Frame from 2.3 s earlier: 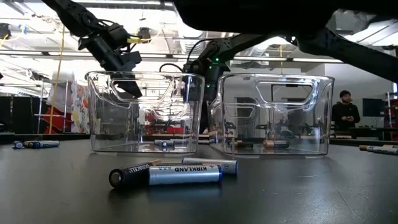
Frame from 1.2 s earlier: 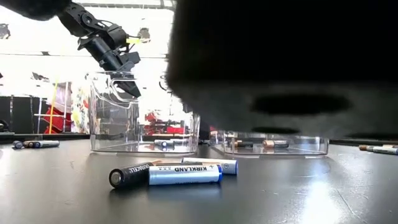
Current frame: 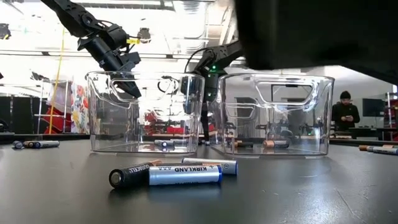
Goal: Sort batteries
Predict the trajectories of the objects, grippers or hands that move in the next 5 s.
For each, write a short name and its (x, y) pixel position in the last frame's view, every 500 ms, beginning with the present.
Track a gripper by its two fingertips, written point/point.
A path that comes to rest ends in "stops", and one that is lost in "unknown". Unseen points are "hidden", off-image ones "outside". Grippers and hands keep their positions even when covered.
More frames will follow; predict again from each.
robot's right gripper: (208, 143)/(210, 144) (213, 143)/(215, 144) (214, 143)/(214, 143) (223, 142)/(224, 143) (213, 134)/(215, 135) (202, 131)/(204, 132) (199, 131)/(201, 131) (196, 136)/(200, 136) (204, 145)/(206, 145) stops

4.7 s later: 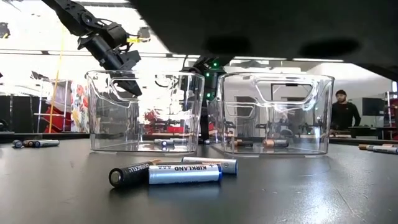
robot's left gripper: (140, 96)/(141, 95) (140, 96)/(141, 95) (140, 96)/(141, 95) (140, 96)/(141, 95) (140, 96)/(141, 95) (138, 97)/(140, 97) (140, 98)/(144, 96) (153, 85)/(156, 83) (185, 92)/(187, 90) (202, 120)/(201, 119) (203, 129)/(199, 129)
robot's right gripper: (206, 145)/(206, 144) (206, 144)/(206, 144) (209, 143)/(209, 143) (215, 140)/(215, 140) (210, 132)/(210, 132) (217, 122)/(218, 124) (225, 112)/(226, 114) (241, 105)/(243, 107) (257, 106)/(258, 108) (275, 122)/(276, 124) (278, 125)/(280, 126)

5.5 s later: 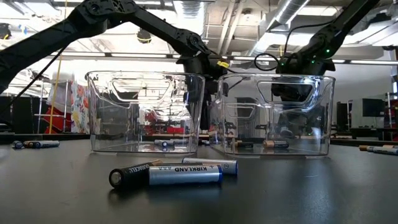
clear plastic bin: (146, 113) (147, 102) (152, 96) (158, 111) (157, 113) (156, 114) (155, 114) (155, 114) (155, 114) (155, 114) (143, 112)
silver and blue battery: (167, 144) (167, 140) (167, 135) (167, 137) (168, 138) (169, 140) (170, 141) (170, 141) (170, 141) (170, 141) (159, 139)
robot's left gripper: (205, 129)/(202, 129) (203, 138)/(200, 138) (199, 142)/(197, 143) (201, 128)/(199, 129) (197, 112)/(198, 111) (181, 96)/(186, 94) (159, 85)/(169, 82) (148, 79)/(159, 76) (126, 68)/(140, 65) (117, 87)/(136, 84) (102, 117)/(122, 118)
robot's right gripper: (279, 125)/(280, 126) (278, 125)/(280, 126) (278, 125)/(280, 126) (278, 124)/(279, 126) (278, 124)/(279, 126) (279, 125)/(280, 126) (278, 124)/(279, 126) (282, 125)/(283, 127) (300, 136)/(302, 137) (299, 129)/(300, 130) (298, 128)/(300, 129)

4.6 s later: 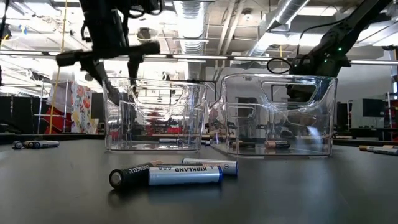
clear plastic bin: (155, 114) (140, 111) (124, 107) (127, 111) (140, 116) (147, 118) (150, 121) stops
silver and blue battery: (170, 141) (157, 139) (144, 136) (138, 135) (150, 137) (163, 138) (169, 139) stops
robot's left gripper: (114, 96)/(134, 93) (105, 117)/(120, 118) (95, 111)/(95, 111) (102, 103)/(102, 103) (126, 111)/(126, 111) (129, 111)/(129, 111) (129, 111)/(130, 111) (126, 110)/(132, 111) (119, 108)/(126, 110) (124, 122)/(130, 123) (130, 118)/(135, 120)
robot's right gripper: (299, 128)/(300, 129) (298, 128)/(300, 129) (298, 128)/(300, 129) (295, 128)/(297, 129) (289, 126)/(291, 127) (287, 125)/(289, 127) (288, 126)/(290, 127) (288, 126)/(290, 127) (284, 125)/(286, 126) (279, 122)/(281, 124) (270, 117)/(272, 120)

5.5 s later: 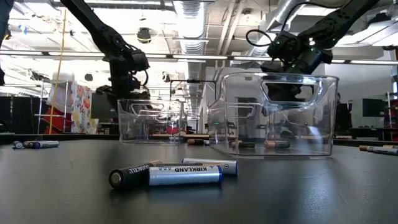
black and copper battery: (277, 144) (267, 145) stops
robot's left gripper: (122, 114)/(127, 116) (120, 99)/(125, 101) (122, 86)/(126, 86) (140, 69)/(145, 69) (146, 81)/(151, 79) (132, 78)/(136, 77) (122, 71)/(126, 70) (120, 71)/(124, 70) (121, 70)/(125, 69) (123, 68)/(127, 67) (124, 68)/(128, 67)
robot's right gripper: (261, 113)/(263, 115) (263, 109)/(265, 113) (247, 81)/(248, 84) (231, 90)/(233, 91) (219, 107)/(220, 108) (205, 112)/(207, 113) (197, 110)/(201, 112) (199, 111)/(205, 114) (204, 112)/(211, 116) (211, 121)/(219, 125) (206, 114)/(214, 120)

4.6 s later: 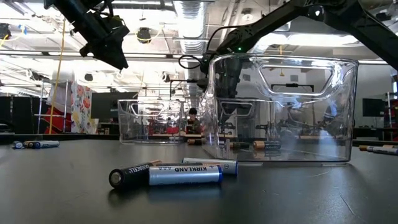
robot's left gripper: (123, 68)/(127, 67) (124, 68)/(128, 67) (125, 67)/(128, 67) (126, 66)/(129, 66) (126, 66)/(129, 66) (128, 63)/(132, 63) (133, 58)/(136, 58) stops
robot's right gripper: (211, 120)/(218, 124) (204, 111)/(212, 118) (204, 105)/(212, 113) (201, 120)/(210, 128) (210, 106)/(217, 113) (240, 104)/(247, 110) (248, 117)/(256, 122) (238, 106)/(245, 112) (228, 91)/(234, 98) stops

